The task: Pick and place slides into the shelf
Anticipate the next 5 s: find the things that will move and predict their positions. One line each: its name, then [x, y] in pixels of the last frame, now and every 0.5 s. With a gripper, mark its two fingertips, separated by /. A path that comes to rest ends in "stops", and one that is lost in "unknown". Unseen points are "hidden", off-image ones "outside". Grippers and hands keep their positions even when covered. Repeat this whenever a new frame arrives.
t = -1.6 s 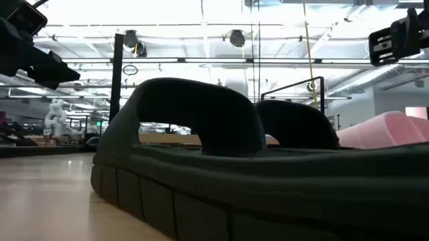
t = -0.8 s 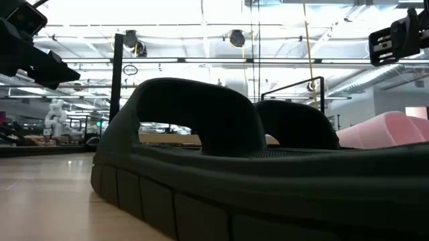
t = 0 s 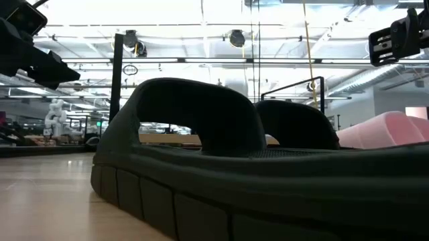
robot's left gripper: [78, 76]/[54, 63] [79, 76]/[54, 63] [87, 48]/[68, 18] outside outside outside outside outside [226, 60]/[277, 5] [189, 83]/[225, 55] [196, 87]/[237, 56]
robot's right gripper: outside/[417, 31] outside outside outside outside outside outside outside outside outside outside

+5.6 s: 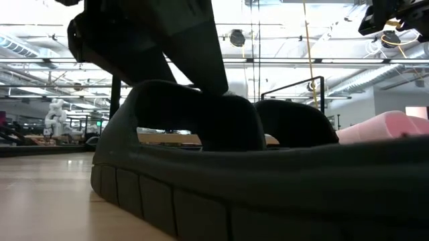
black slide sandal: [261, 170] [261, 169] [262, 137] [236, 98] [199, 66] [202, 31] [209, 16] [211, 35] [198, 51] [182, 60] [167, 70]
robot's left gripper: [184, 115]/[222, 99] [173, 120]/[213, 106] [158, 131]/[194, 123] [167, 130]/[183, 126] [210, 17]/[217, 9] outside outside [204, 45]/[206, 46] [180, 52]/[182, 53] [163, 50]/[165, 51] [158, 70]/[160, 72]

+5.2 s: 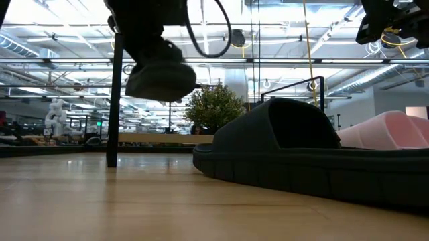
black slide sandal: [161, 74] [156, 89] [152, 95] [151, 101] [148, 106] [145, 108] [143, 110] [143, 112] [142, 114] stops
robot's left gripper: [155, 77]/[156, 79] [153, 88]/[155, 90] [151, 91]/[152, 94] [151, 99]/[152, 101] [148, 102]/[148, 104] [145, 105]/[146, 107] [145, 106]/[145, 108] [142, 112]/[143, 114] [144, 113]/[145, 115] [142, 110]/[145, 120] [141, 110]/[145, 120]

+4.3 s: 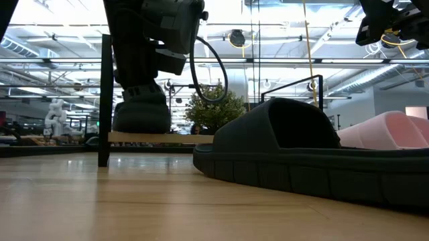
robot's left gripper: [142, 111]/[145, 118] [142, 109]/[145, 120] [140, 107]/[145, 117] [138, 105]/[143, 115] [145, 102]/[150, 112] [144, 103]/[148, 113] [161, 88]/[167, 96] [194, 39]/[202, 40] outside outside outside
robot's right gripper: outside outside outside outside outside outside outside outside/[363, 1] outside outside [337, 11]/[291, 6]

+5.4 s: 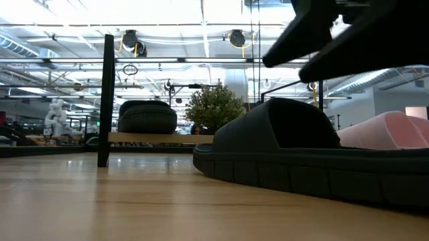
black slide sandal: [311, 157] [311, 157] [311, 157] [309, 155] [283, 89] [250, 47] [218, 78] [209, 94] [206, 103] [204, 109] [205, 111]
robot's right gripper: [307, 76]/[276, 63] [306, 100]/[278, 85] [309, 123]/[285, 106] [294, 115]/[281, 105] [278, 78]/[278, 78] [234, 33]/[234, 33] [218, 70]/[218, 70] [211, 75]/[211, 75] [204, 88]/[204, 88] [202, 90]/[202, 90] [206, 95]/[206, 95]

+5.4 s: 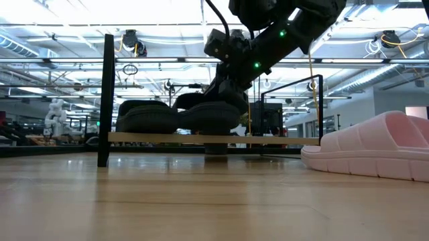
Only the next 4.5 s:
black slide sandal: [206, 113] [204, 111] [201, 111] [199, 114] [197, 117] stops
robot's right gripper: [204, 96]/[204, 96] [201, 91]/[201, 91] [200, 100]/[200, 100] [197, 97]/[197, 97] [196, 103]/[196, 103] [196, 103]/[196, 102] [194, 105]/[194, 102] [194, 106]/[194, 102] [195, 109]/[197, 98] [193, 93]/[194, 78]

